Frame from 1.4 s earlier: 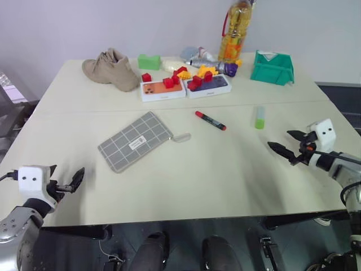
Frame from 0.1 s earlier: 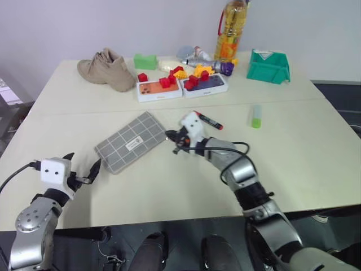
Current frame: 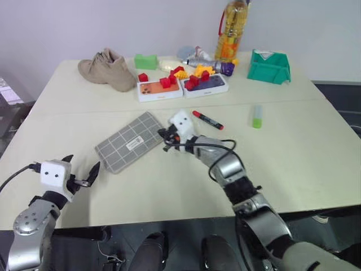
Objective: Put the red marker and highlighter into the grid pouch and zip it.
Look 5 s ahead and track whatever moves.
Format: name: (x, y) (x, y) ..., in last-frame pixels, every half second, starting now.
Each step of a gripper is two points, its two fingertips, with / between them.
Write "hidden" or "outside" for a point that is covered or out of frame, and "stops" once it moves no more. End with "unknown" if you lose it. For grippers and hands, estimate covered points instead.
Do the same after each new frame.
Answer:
gray grid pouch: (133, 142) (132, 141) (132, 139) (134, 138) (146, 136) (157, 135) (162, 135) (170, 133) (167, 129) (164, 128) (165, 123)
red marker: (209, 120) (209, 120) (209, 120) (209, 120) (209, 120) (209, 120) (209, 120) (209, 120) (209, 120) (209, 121) (216, 114)
left gripper: (73, 155)/(100, 161) (90, 153)/(104, 161) (107, 151)/(109, 161) (121, 149)/(116, 160) (131, 149)/(128, 156) (141, 148)/(140, 153) (147, 148)/(147, 152) (156, 146)/(156, 150) (152, 142)/(154, 146) (149, 139)/(151, 143) (147, 137)/(150, 140)
right gripper: (157, 132)/(160, 130) (158, 134)/(160, 132) (158, 136)/(160, 133) (161, 137)/(163, 134) (173, 135)/(175, 133) (185, 133)/(187, 131) (184, 136)/(186, 135) (162, 152)/(163, 150) (186, 141)/(190, 124) (208, 128)/(216, 119) (221, 123)/(226, 117)

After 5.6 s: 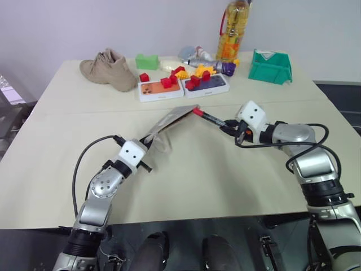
gray grid pouch: (170, 122) (171, 125) (177, 129) (182, 133) (185, 133) (185, 131) (183, 128) (186, 128) (191, 128) (197, 128) (203, 115)
green highlighter: (257, 117) (257, 117) (257, 117) (257, 117) (258, 116) (249, 117) (232, 125) (225, 131) (219, 128) (214, 126) (211, 112)
left gripper: (151, 134)/(154, 138) (153, 137)/(156, 140) (159, 140)/(161, 144) (164, 144)/(166, 147) (168, 144)/(169, 148) (166, 142)/(168, 146) (163, 140)/(165, 144) (165, 139)/(167, 143) (169, 138)/(171, 142) (172, 137)/(175, 141) (177, 129)/(180, 131)
right gripper: (219, 128)/(224, 121) (218, 132)/(222, 125) (228, 128)/(234, 122) (241, 123)/(251, 115) (252, 121)/(261, 113) (248, 124)/(256, 119) (233, 134)/(240, 124) (227, 140)/(233, 128) (222, 141)/(229, 123) (216, 141)/(225, 117) (194, 142)/(206, 121)

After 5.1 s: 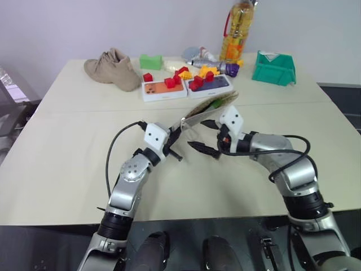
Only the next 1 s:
gray grid pouch: (204, 111) (203, 112) (197, 123)
left gripper: (178, 126)/(182, 128) (179, 125)/(183, 128) (171, 134)/(174, 138)
right gripper: (187, 142)/(200, 123) (194, 130)/(196, 128) (245, 108)/(246, 106)

